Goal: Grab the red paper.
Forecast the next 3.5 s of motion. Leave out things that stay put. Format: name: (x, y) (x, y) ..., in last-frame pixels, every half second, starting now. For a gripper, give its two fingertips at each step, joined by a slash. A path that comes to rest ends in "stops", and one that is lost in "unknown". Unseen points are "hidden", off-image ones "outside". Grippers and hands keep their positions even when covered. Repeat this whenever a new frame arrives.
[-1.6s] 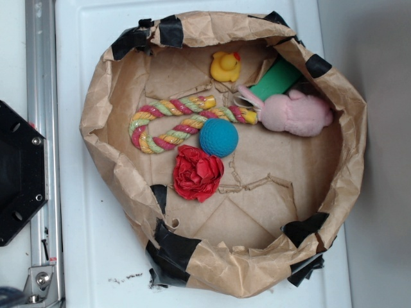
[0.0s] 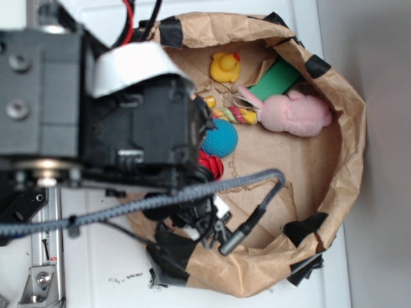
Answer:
crumpled red paper: (197, 173) (203, 176) (233, 193) (236, 193) hidden hidden hidden (229, 162)
blue ball: (218, 137) (218, 137) (218, 137) (218, 139) (223, 138) (227, 137) (204, 152) (179, 168)
robot's right gripper: (149, 154)/(201, 214) (175, 129)/(218, 172) (192, 196)/(221, 248) (201, 198)/(226, 251) (230, 190)/(254, 244) (242, 184)/(265, 234) (242, 164)/(264, 205) (201, 154)/(230, 200)

